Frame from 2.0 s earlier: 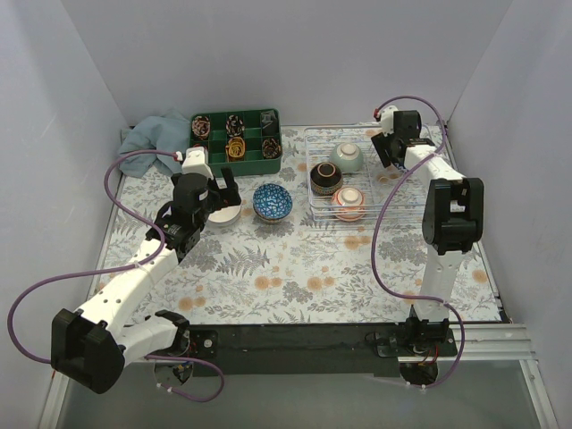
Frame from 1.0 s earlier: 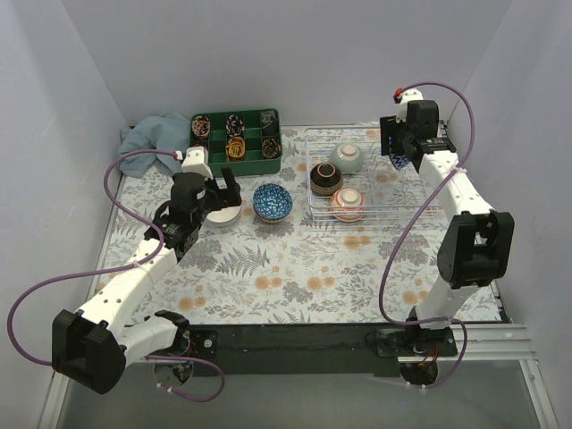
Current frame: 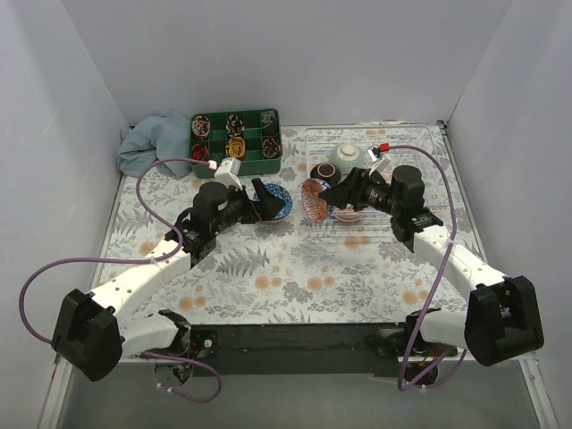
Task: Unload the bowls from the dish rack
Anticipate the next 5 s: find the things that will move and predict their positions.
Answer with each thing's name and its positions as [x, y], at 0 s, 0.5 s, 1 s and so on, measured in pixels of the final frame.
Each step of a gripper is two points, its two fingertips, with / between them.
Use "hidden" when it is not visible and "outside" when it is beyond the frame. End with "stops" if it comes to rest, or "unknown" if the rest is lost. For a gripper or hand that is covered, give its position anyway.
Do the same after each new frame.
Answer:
red and blue patterned bowl: [316, 200] [307, 204] [304, 208] [300, 212] [284, 199] [276, 196] [273, 198] stops
robot's left gripper: [260, 204]/[285, 202] [277, 212]/[297, 205] [293, 207]/[296, 205] [289, 212]/[291, 211] [266, 201]/[268, 200] [258, 198]/[260, 198] [256, 199]/[260, 199] [251, 196]/[273, 193] [251, 190]/[270, 186] [252, 187]/[265, 183] [253, 198]/[265, 193]
robot's right gripper: [320, 192]/[333, 192] [313, 195]/[320, 194] [313, 200]/[317, 200] [312, 205]/[317, 204] [321, 207]/[334, 205] [332, 212]/[352, 209] stops

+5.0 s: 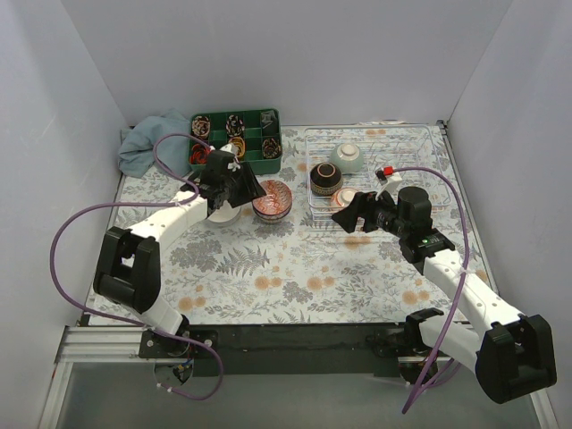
robot's left gripper: [253, 198]/[264, 193] [245, 193]/[261, 187] [209, 189]/[240, 185] [202, 191]/[234, 187] [202, 190]/[234, 187] [202, 190]/[234, 187] [202, 189]/[235, 187] [204, 190]/[236, 188] stops
robot's right gripper: [333, 214]/[353, 210] [334, 211]/[355, 207] [337, 183]/[360, 182] [329, 168]/[350, 172] [326, 172]/[345, 179] [327, 173]/[342, 180] [332, 169]/[341, 173] [328, 174]/[344, 181] [326, 175]/[340, 183] stops

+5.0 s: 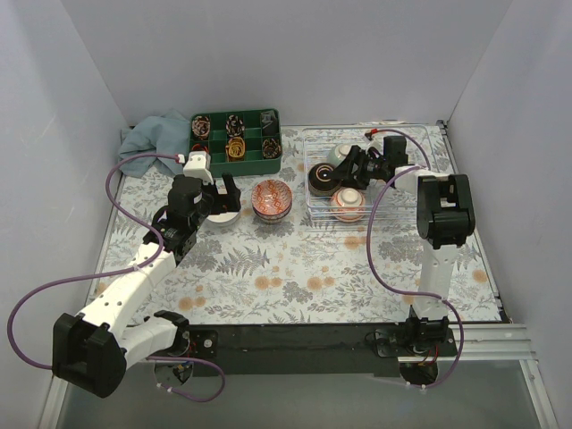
dark brown bowl: [324, 180] [327, 181] [332, 179] [339, 174] [336, 179] [329, 181] hidden [311, 202] [308, 217] [300, 224] [296, 224]
robot's left gripper: [207, 191]/[239, 190] [207, 191]/[239, 190] [207, 191]/[239, 190] [208, 191]/[239, 190] [208, 192]/[240, 191] [209, 192]/[240, 191] [211, 193]/[242, 192] [215, 197]/[245, 195] [232, 201]/[259, 194] [247, 220]/[270, 206] [257, 225]/[277, 208]
robot's right gripper: [328, 176]/[339, 183] [331, 170]/[343, 177] [335, 167]/[348, 172] [338, 162]/[354, 166] [334, 168]/[351, 167] [322, 175]/[341, 166] [322, 177]/[340, 160] [310, 207]/[322, 185] [303, 231]/[310, 210] [294, 241]/[297, 223] [289, 240]/[292, 225]

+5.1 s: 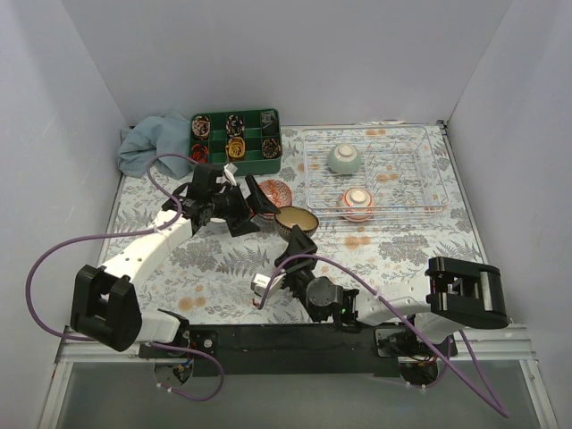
dark brown bowl: [296, 223] [293, 226] [287, 225] [280, 220] [274, 216] [259, 211] [244, 228] [237, 225] [226, 205] stops
robot's left gripper: [260, 229]/[280, 211] [270, 237]/[288, 224] [271, 234]/[278, 230] [269, 236]/[272, 235] [257, 221]/[260, 220] [241, 210]/[244, 209] [224, 236]/[227, 235] [219, 232]/[222, 230] [205, 207]/[208, 206] [203, 207]/[206, 205] [201, 208]/[214, 201]
robot's right gripper: [290, 241]/[293, 226] [287, 244]/[288, 231] [288, 248]/[285, 237] [288, 249]/[283, 239] [286, 251]/[286, 236] [295, 258]/[302, 236] [307, 234]/[328, 210] [322, 226]/[345, 212] [332, 221]/[354, 213] [334, 218]/[356, 210] [337, 217]/[361, 211]

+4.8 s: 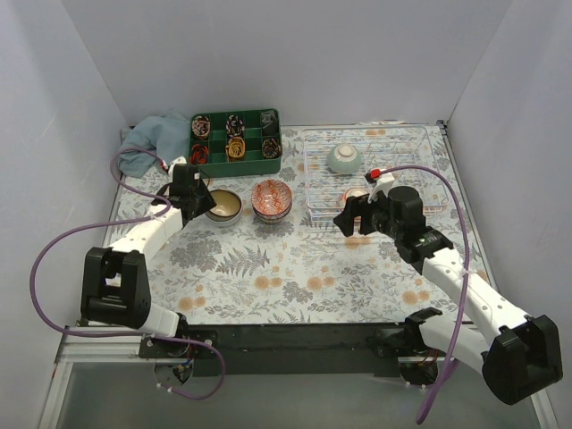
robot's left gripper: [203, 207]/[211, 202] [198, 200]/[210, 193] [217, 200]/[226, 195] [219, 209]/[228, 203] [214, 204]/[227, 196] [208, 199]/[223, 190] stops
robot's right gripper: [334, 218]/[357, 211] [341, 206]/[366, 202] [340, 200]/[365, 197] [342, 187]/[367, 183] [337, 169]/[358, 157] [330, 171]/[346, 152] [336, 171]/[348, 150] [339, 169]/[349, 151] [341, 171]/[351, 155] [342, 165]/[356, 150] [336, 170]/[355, 159]

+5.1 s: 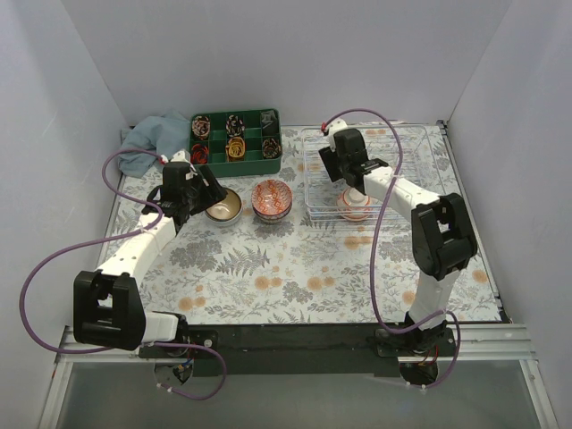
pale green bowl: hidden [349, 166] [335, 179] [315, 199] [307, 207] [306, 214] [296, 210] [284, 195] [277, 191] [272, 197] [272, 197]
robot's left gripper: [209, 201]/[225, 192] [215, 203]/[233, 193] [242, 205]/[264, 196] [274, 208]/[294, 201] [290, 213]/[303, 206] [300, 217]/[302, 216] [288, 215]/[290, 214] [265, 203]/[268, 202] [254, 197]/[257, 196] [245, 196]/[269, 191] [220, 181]/[253, 177]
robot's right gripper: [336, 168]/[356, 159] [337, 162]/[358, 159] [327, 177]/[346, 174] [319, 196]/[331, 196] [317, 201]/[325, 199] [317, 208]/[325, 208] [317, 211]/[325, 209] [324, 214]/[338, 211] [334, 218]/[351, 214] [337, 217]/[356, 213] [339, 193]/[361, 192]

